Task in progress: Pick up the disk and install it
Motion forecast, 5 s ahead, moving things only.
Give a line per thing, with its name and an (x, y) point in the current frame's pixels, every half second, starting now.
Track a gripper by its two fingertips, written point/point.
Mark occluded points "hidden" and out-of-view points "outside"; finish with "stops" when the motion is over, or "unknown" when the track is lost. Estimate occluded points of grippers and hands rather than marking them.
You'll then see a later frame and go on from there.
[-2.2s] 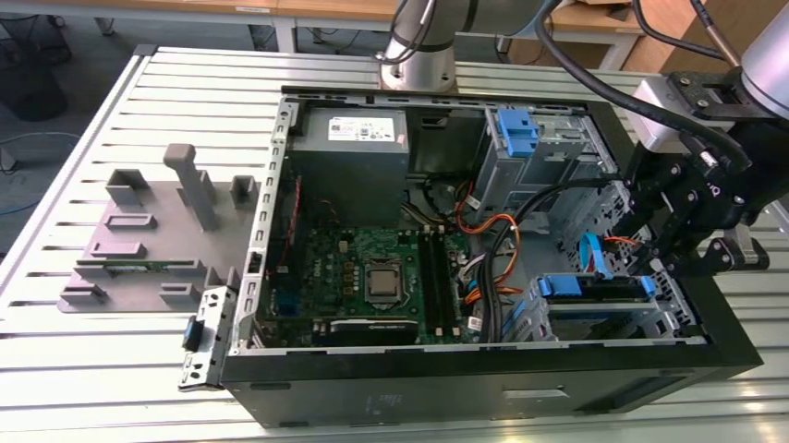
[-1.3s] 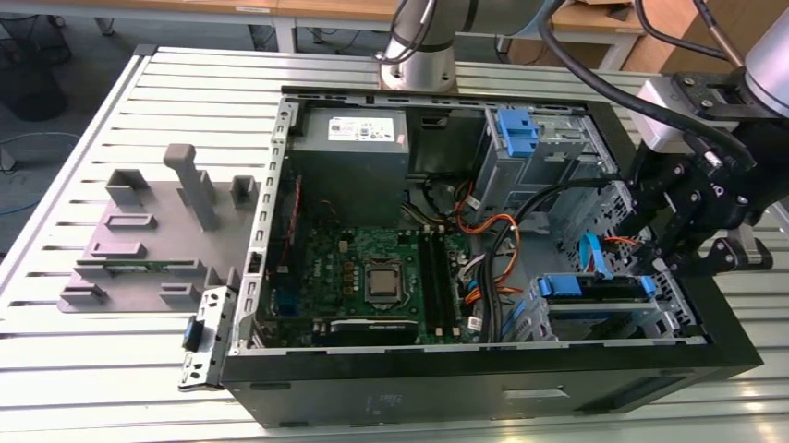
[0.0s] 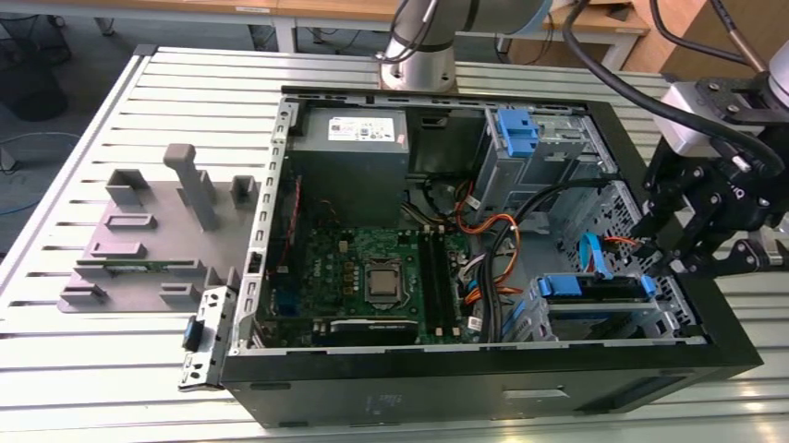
black robot gripper: (629, 236)/(646, 274) (629, 239)/(648, 277) (630, 240)/(648, 278) (630, 240)/(648, 278) (630, 240)/(648, 278) (630, 249)/(642, 272) (630, 258)/(635, 266) (630, 258)/(635, 266) (627, 259)/(632, 266) (621, 260)/(626, 267) (619, 261)/(624, 269)

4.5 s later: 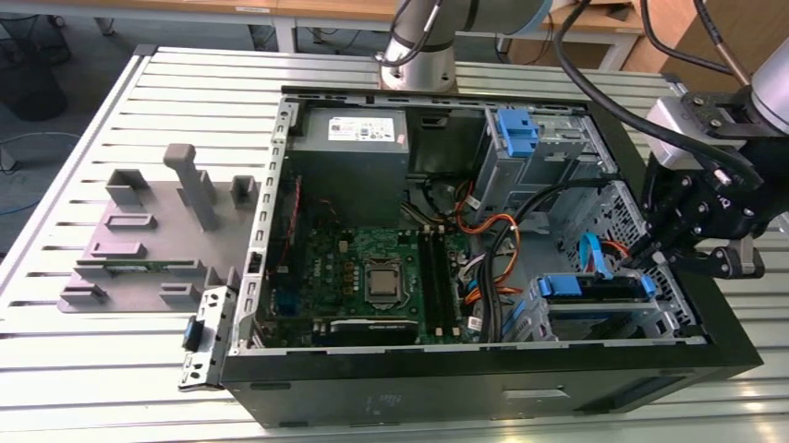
black robot gripper: (621, 260)/(626, 267) (619, 261)/(624, 269) (616, 262)/(621, 269) (616, 265)/(620, 272) (618, 269)/(623, 277) (621, 275)/(626, 282) stops

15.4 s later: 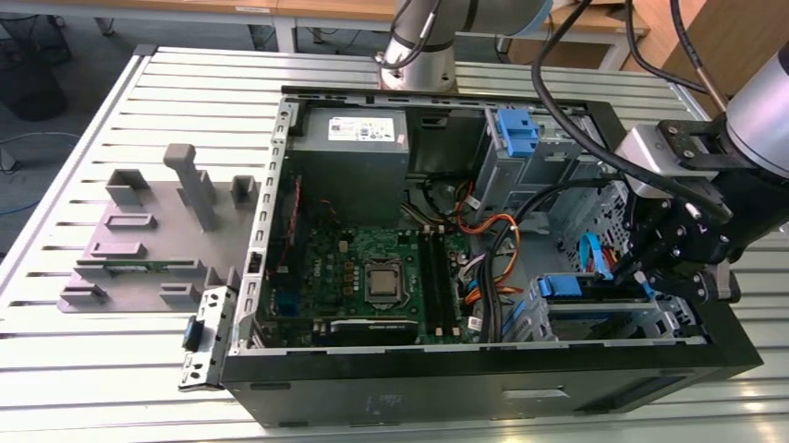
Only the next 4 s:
black robot gripper: (609, 274)/(614, 282) (609, 274)/(614, 282) (609, 274)/(614, 282) (610, 272)/(616, 283) (612, 266)/(619, 284) (616, 260)/(624, 281) (623, 252)/(631, 274) (625, 248)/(634, 271) (626, 246)/(635, 268)

